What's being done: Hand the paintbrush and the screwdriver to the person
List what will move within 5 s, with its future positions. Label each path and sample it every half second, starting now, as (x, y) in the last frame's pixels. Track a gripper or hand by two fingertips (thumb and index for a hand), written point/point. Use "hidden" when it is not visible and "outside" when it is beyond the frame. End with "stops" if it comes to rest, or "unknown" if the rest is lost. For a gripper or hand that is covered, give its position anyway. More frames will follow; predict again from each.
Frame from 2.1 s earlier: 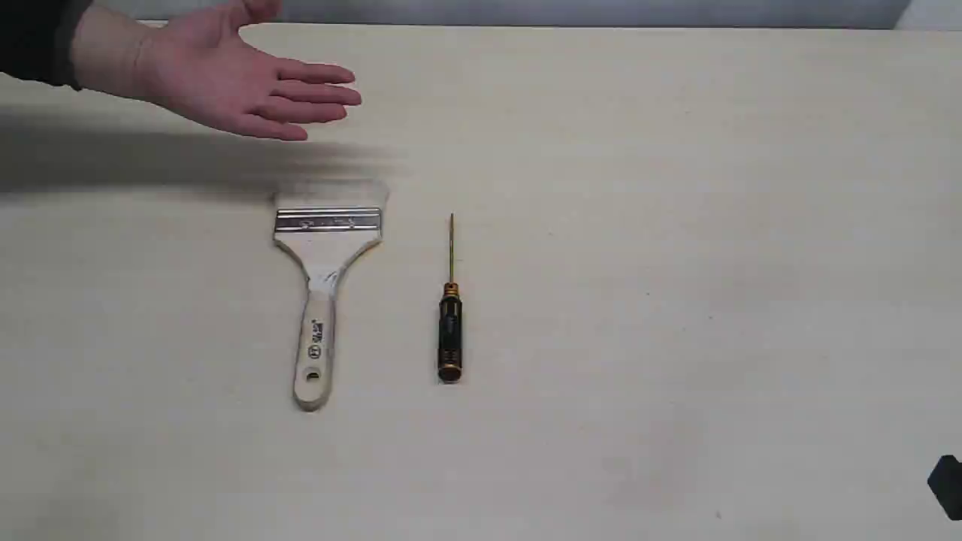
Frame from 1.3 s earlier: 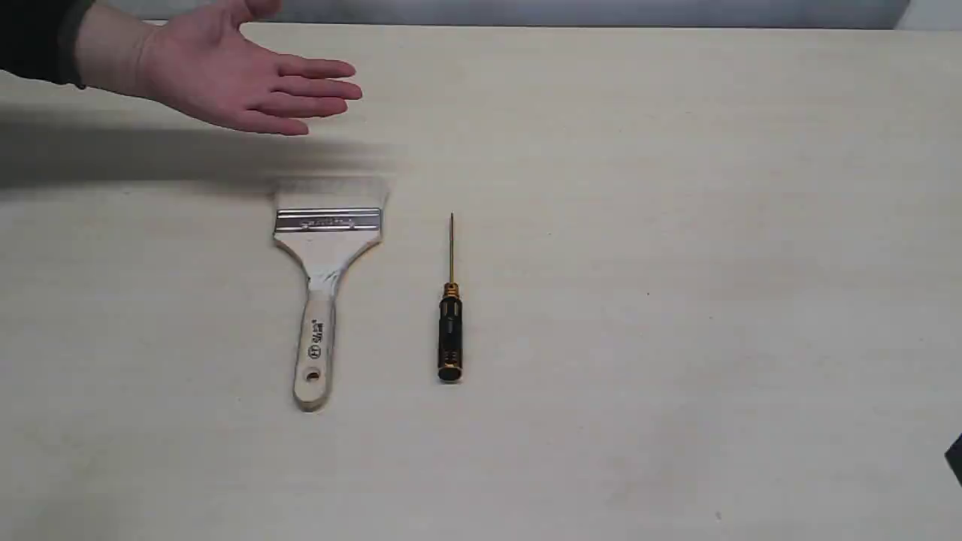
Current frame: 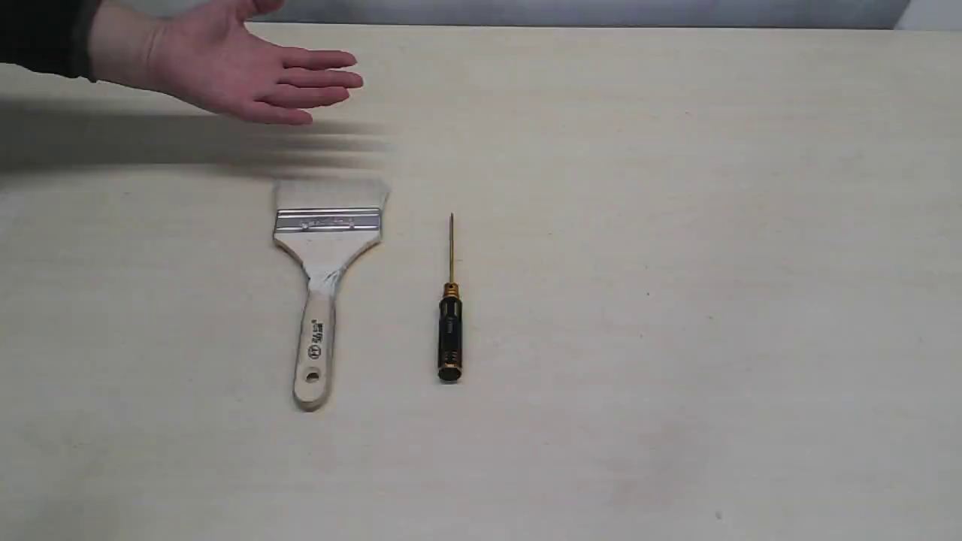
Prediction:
black and gold screwdriver: (451, 305) (451, 305) (451, 305) (451, 305) (451, 305) (449, 306) (441, 282) (378, 185) (270, 56) (231, 58) (209, 92)
person's hand: (280, 0)/(355, 60) (283, 4)/(354, 66) (283, 5)/(354, 67) (283, 5)/(354, 70) (283, 6)/(355, 72) (282, 8)/(355, 76) (282, 9)/(355, 77) (280, 13)/(356, 80) (275, 21)/(359, 87) (268, 35)/(347, 106) (260, 51)/(332, 128)
robot's right gripper: outside (500, 43)/(565, 15) (464, 247)/(514, 211) (431, 301)/(479, 272) (427, 319)/(473, 291) (426, 334)/(470, 310) (439, 322)/(459, 310) (375, 185)/(399, 173) (239, 29)/(266, 21) (209, 121)/(232, 111) (203, 152)/(250, 130)

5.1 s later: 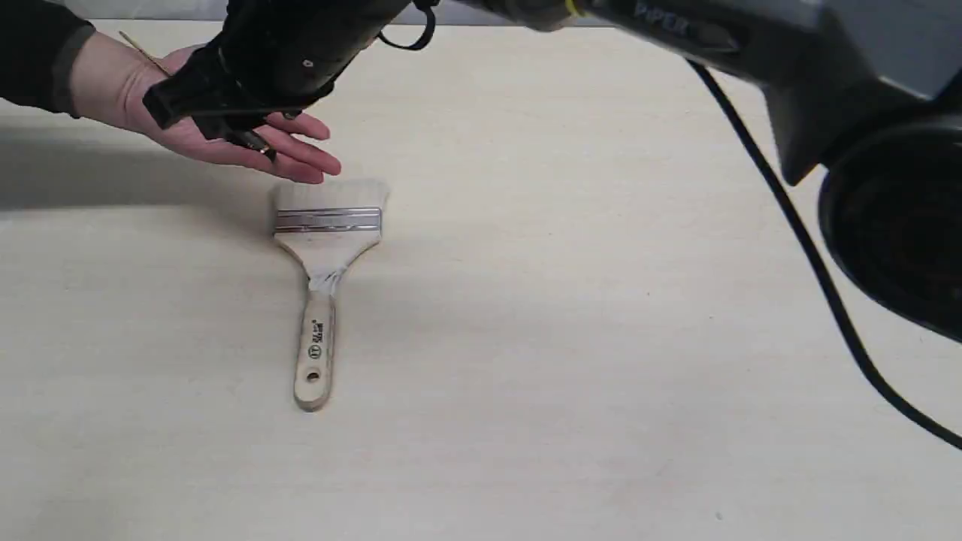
black and gold screwdriver: (204, 99) (114, 151) hidden hidden hidden hidden hidden hidden hidden hidden hidden
wooden-handled paintbrush: (326, 280) (326, 280) (326, 280) (326, 280) (326, 280) (326, 280) (321, 274) (312, 267) (283, 229) (219, 128) (157, 89)
person's hand: (258, 54)/(329, 132) (124, 145)/(202, 218) outside (87, 33)/(117, 66) (197, 13)/(254, 61) (271, 0)/(346, 50) (277, 1)/(351, 51) (286, 2)/(358, 63) (283, 8)/(357, 73) (275, 24)/(354, 91) (232, 66)/(314, 128)
robot's right gripper: (197, 138)/(246, 117) (260, 203)/(320, 173) (275, 288)/(333, 258) (288, 322)/(345, 297) (278, 306)/(340, 292) (290, 307)/(350, 298) (300, 291)/(341, 284) (304, 289)/(339, 281) (292, 305)/(327, 293) (210, 164)/(252, 153) (183, 114)/(223, 104)

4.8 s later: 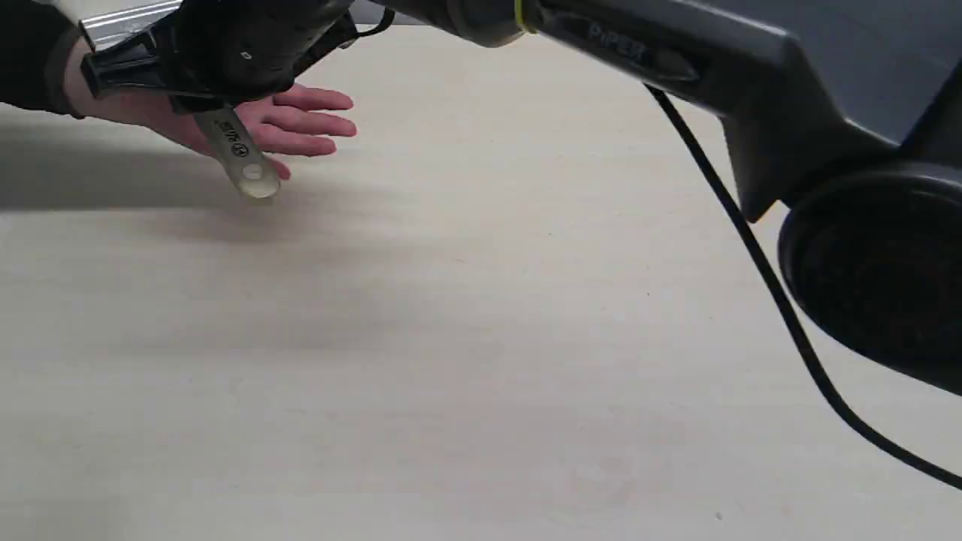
wooden-handled paintbrush: (180, 68) (121, 121) (62, 175) (15, 218) hidden hidden hidden hidden hidden hidden hidden
person's hand: (271, 33)/(352, 102) (175, 115)/(258, 168) (79, 196)/(165, 233) (3, 261)/(90, 286) outside outside outside outside outside outside outside
robot's right gripper: (170, 105)/(213, 96) (187, 131)/(234, 117) (272, 87)/(279, 83) outside outside (735, 55)/(744, 49) outside outside outside outside outside

